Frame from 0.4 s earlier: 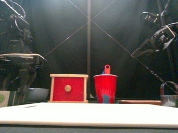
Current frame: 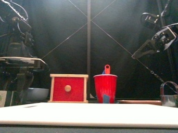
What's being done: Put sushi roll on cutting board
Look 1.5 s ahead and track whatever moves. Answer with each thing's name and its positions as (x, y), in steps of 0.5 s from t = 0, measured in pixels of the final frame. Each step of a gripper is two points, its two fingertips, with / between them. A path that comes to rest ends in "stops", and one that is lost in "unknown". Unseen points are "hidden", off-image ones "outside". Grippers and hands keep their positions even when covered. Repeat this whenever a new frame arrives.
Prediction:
sushi roll block with green center: (4, 99) (36, 81) (81, 90) (105, 95)
left gripper: (0, 105)/(18, 105) (31, 88)/(50, 89) (72, 96)/(91, 95) (93, 102)/(114, 99)
right gripper: (132, 57)/(133, 58) (132, 57)/(134, 59) (133, 59)/(135, 60) (134, 60)/(136, 62)

